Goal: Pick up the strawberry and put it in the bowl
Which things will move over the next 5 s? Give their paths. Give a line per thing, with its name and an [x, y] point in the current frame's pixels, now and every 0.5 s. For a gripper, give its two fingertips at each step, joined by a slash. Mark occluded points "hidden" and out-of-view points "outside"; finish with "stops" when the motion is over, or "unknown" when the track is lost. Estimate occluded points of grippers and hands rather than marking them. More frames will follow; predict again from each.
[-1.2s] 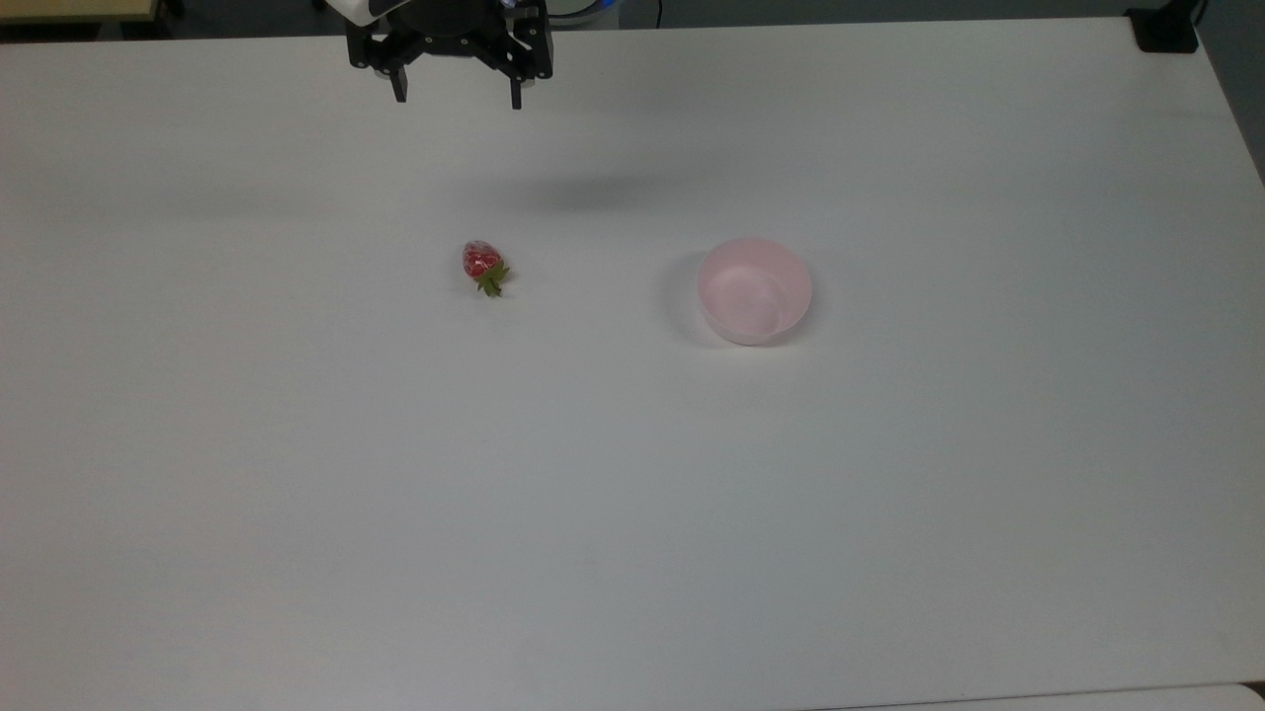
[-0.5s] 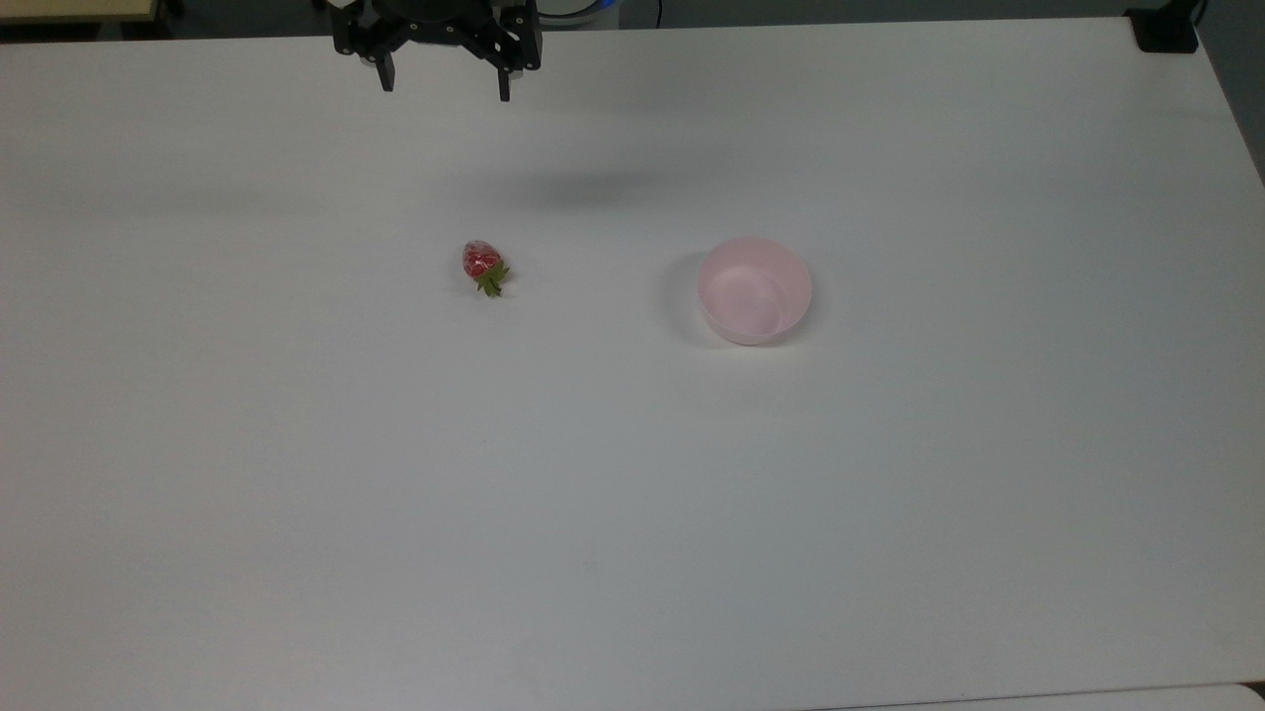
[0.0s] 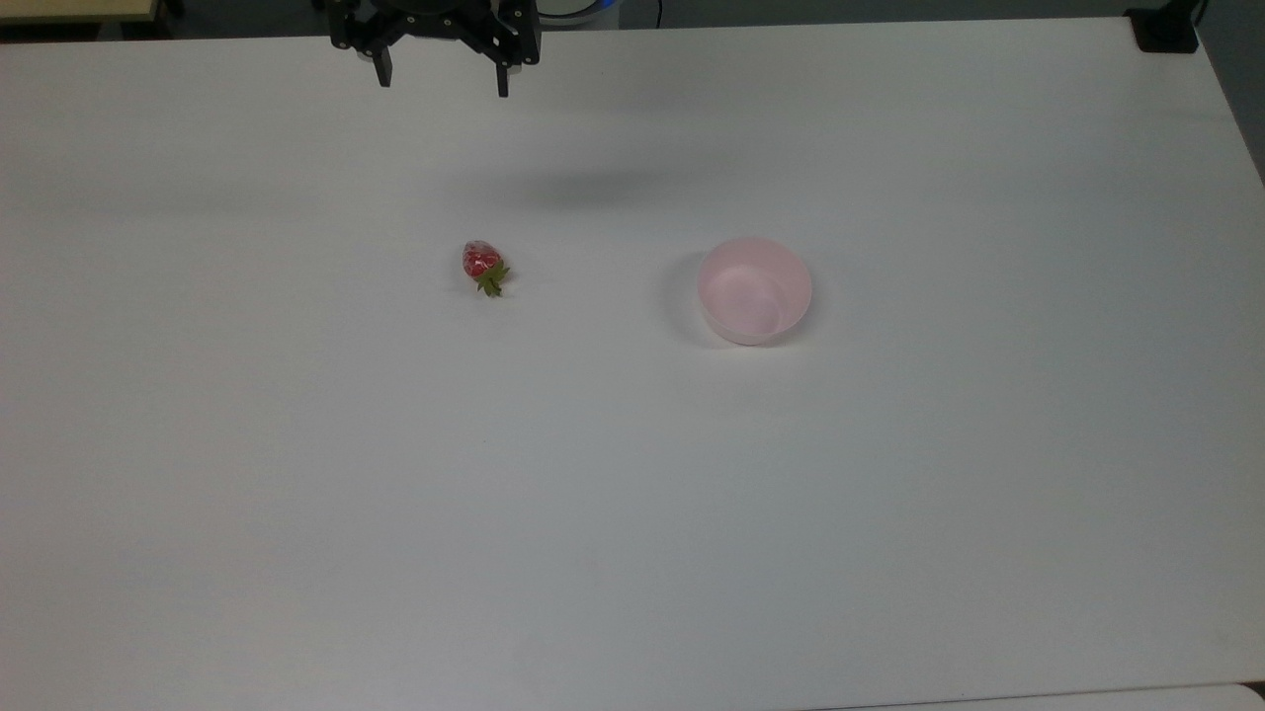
red strawberry: [484, 267] [484, 267] [484, 267] [484, 267] [484, 267] [490, 268] [492, 269] [617, 262] [733, 265] [746, 291] [746, 299]
black two-finger gripper: [385, 85]/[502, 95] [384, 89]/[503, 98] [402, 144]/[516, 144] [446, 242]/[547, 226] [442, 270]/[534, 259] [463, 275]/[518, 266] [470, 278]/[510, 271] [591, 273]/[634, 264] [702, 273]/[749, 265] [712, 273]/[786, 271] [573, 189]/[678, 194]

